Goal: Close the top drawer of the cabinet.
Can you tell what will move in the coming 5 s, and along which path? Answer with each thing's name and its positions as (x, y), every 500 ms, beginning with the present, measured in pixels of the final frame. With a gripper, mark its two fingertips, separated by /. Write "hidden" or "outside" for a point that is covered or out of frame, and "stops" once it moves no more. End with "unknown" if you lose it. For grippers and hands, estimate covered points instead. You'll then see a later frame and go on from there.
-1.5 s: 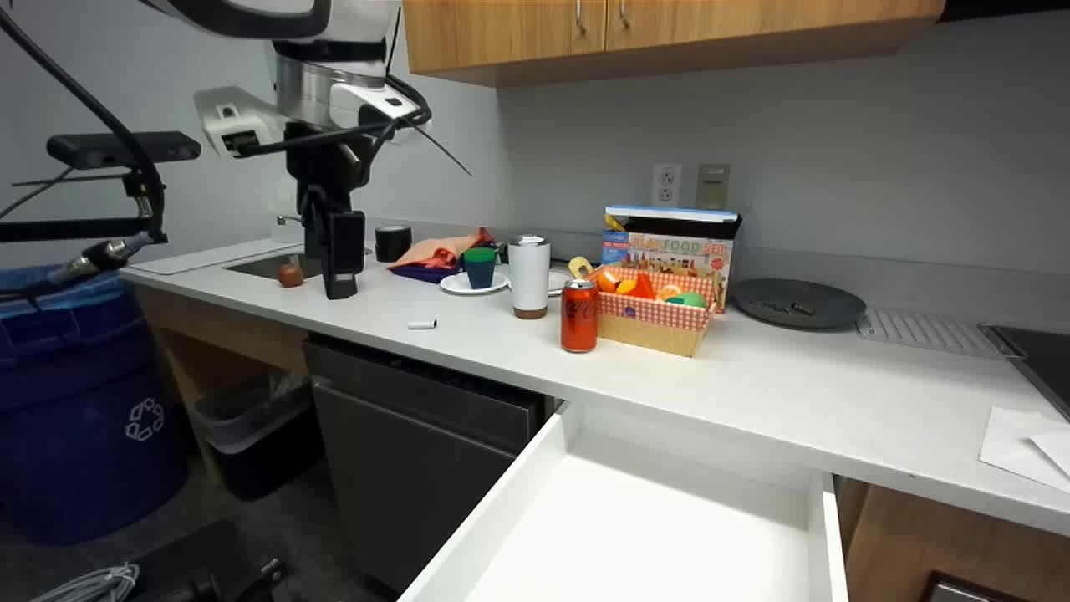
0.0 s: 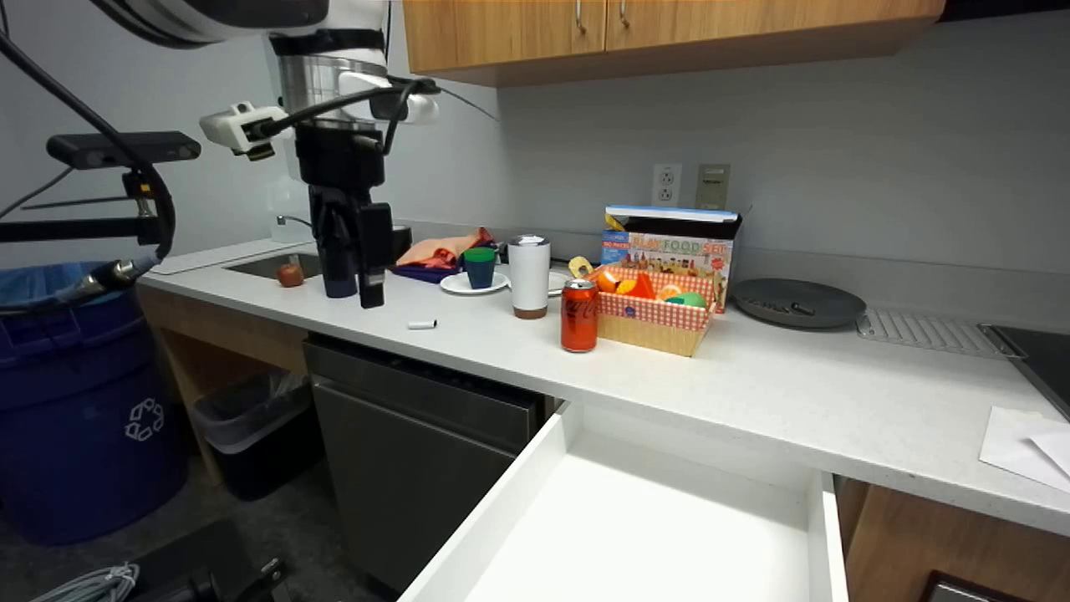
gripper: (373, 304)/(342, 281) (384, 300)/(351, 279) (409, 294)/(375, 280) (430, 285)/(403, 280) (432, 284)/(406, 280) (439, 284)/(422, 283) (437, 285)/(423, 283) (437, 285)/(423, 283) (437, 285)/(423, 283) (453, 277)/(441, 274) (549, 314)/(532, 288)

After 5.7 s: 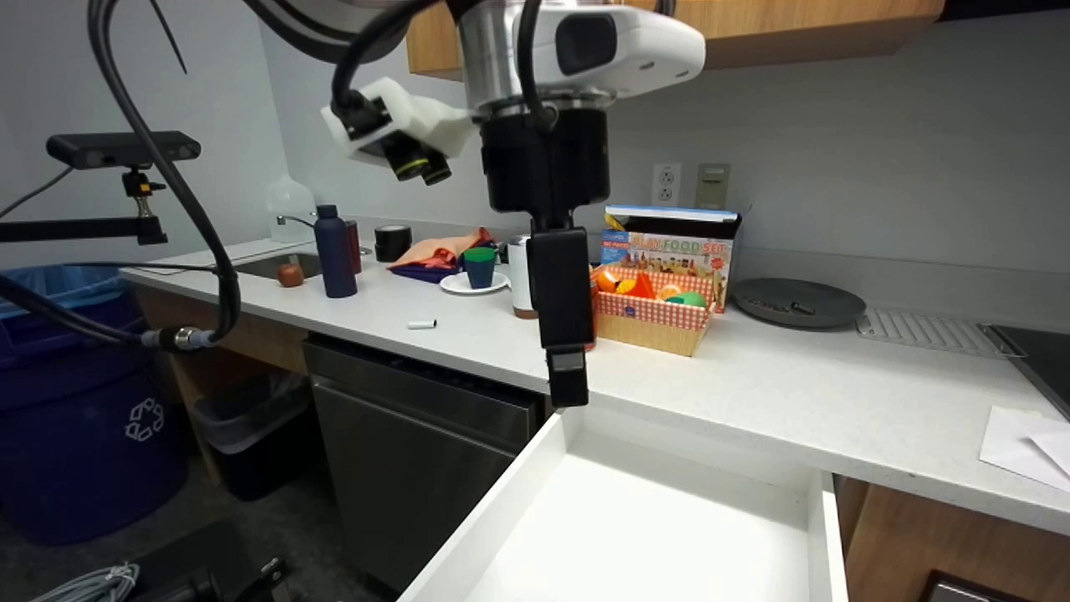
gripper: (575, 403)/(564, 354) (629, 569)/(621, 470) outside outside outside outside outside outside outside outside outside

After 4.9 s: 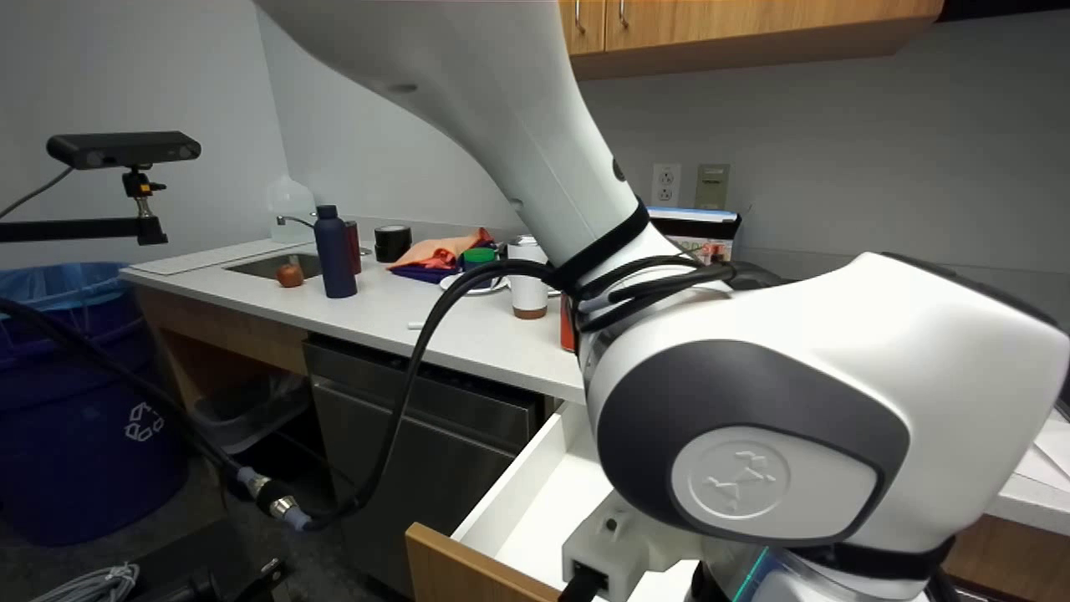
wooden drawer with white interior: (655, 530) (665, 521) (675, 513) (686, 503) (694, 495) stops
gripper: outside outside outside/(754, 571) (759, 571)/(753, 507) (753, 502)/(749, 444) (738, 494)/(733, 433) (655, 491)/(653, 428) (612, 470)/(603, 403) (583, 454)/(577, 382) stops

